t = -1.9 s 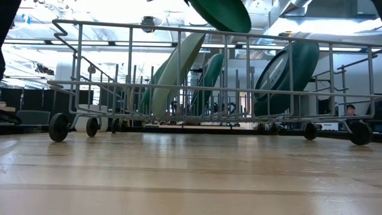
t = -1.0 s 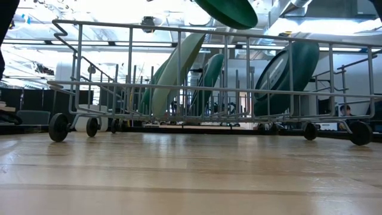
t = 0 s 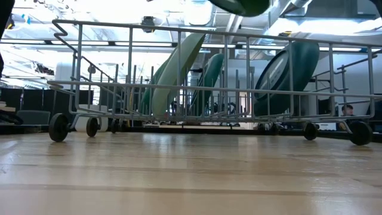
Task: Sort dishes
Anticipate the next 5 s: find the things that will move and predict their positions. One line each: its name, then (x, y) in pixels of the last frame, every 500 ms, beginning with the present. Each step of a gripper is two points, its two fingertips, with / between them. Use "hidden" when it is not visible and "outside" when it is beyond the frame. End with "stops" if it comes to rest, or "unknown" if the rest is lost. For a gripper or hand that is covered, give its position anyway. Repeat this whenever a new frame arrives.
green plate: (237, 0) hidden hidden (212, 0) hidden hidden hidden hidden hidden hidden hidden

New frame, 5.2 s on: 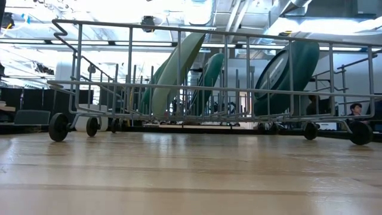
green plate: hidden (238, 0) (262, 7) (261, 33) (255, 51) (244, 62) (242, 66) (244, 69) (243, 76) (241, 81) (242, 83)
robot's right gripper: outside outside outside (255, 5)/(255, 6) (250, 23)/(250, 24) (239, 31)/(239, 32) (237, 37)/(237, 38) (237, 41)/(237, 42) (237, 47)/(237, 48) (229, 60)/(229, 61) (230, 52)/(234, 60)

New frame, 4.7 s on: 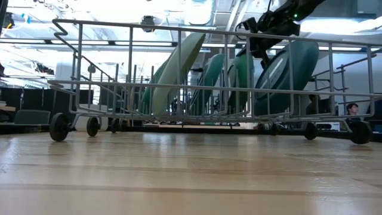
green plate: (241, 82) (242, 84) (244, 85) (245, 87) stops
robot's right gripper: (227, 61)/(228, 63) (232, 45)/(238, 58) (245, 32)/(251, 47) (258, 9)/(262, 25) outside outside outside outside outside outside (294, 23)/(294, 23)

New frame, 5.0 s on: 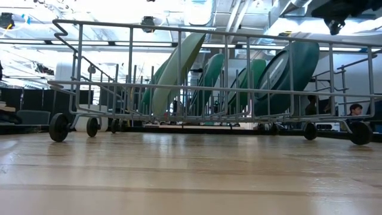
robot's left gripper: outside outside outside (126, 2)/(126, 2) (126, 9)/(126, 9) (126, 5)/(126, 5) (126, 21)/(126, 21) (125, 30)/(125, 30) (122, 44)/(122, 44) (110, 54)/(110, 54) (108, 57)/(108, 57)
robot's right gripper: (294, 23)/(294, 23) (306, 6)/(306, 6) outside (324, 13)/(324, 13) (309, 15)/(309, 15) (290, 40)/(290, 40) (285, 44)/(285, 44) (285, 48)/(285, 48) (286, 52)/(286, 52) (293, 49)/(293, 49) (291, 55)/(291, 55)

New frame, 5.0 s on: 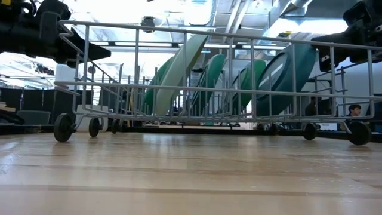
robot's left gripper: (108, 57)/(108, 57) (103, 63)/(103, 63) (102, 63)/(102, 63) (98, 37)/(98, 37) (96, 46)/(96, 46) (100, 50)/(100, 50) (101, 58)/(101, 58) (99, 56)/(99, 56) (100, 53)/(100, 53) stops

